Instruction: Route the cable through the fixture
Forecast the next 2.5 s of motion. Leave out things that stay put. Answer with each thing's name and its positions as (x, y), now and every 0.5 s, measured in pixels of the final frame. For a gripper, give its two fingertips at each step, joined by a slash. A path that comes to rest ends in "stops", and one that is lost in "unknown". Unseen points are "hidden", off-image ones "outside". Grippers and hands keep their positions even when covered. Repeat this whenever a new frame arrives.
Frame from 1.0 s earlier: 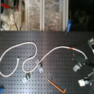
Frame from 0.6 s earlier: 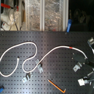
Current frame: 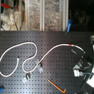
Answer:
robot's right gripper: (87, 63)/(87, 62) (83, 62)/(84, 62) (80, 63)/(80, 62) (77, 62)/(77, 61) (76, 63)/(77, 63) (76, 62)/(76, 61)

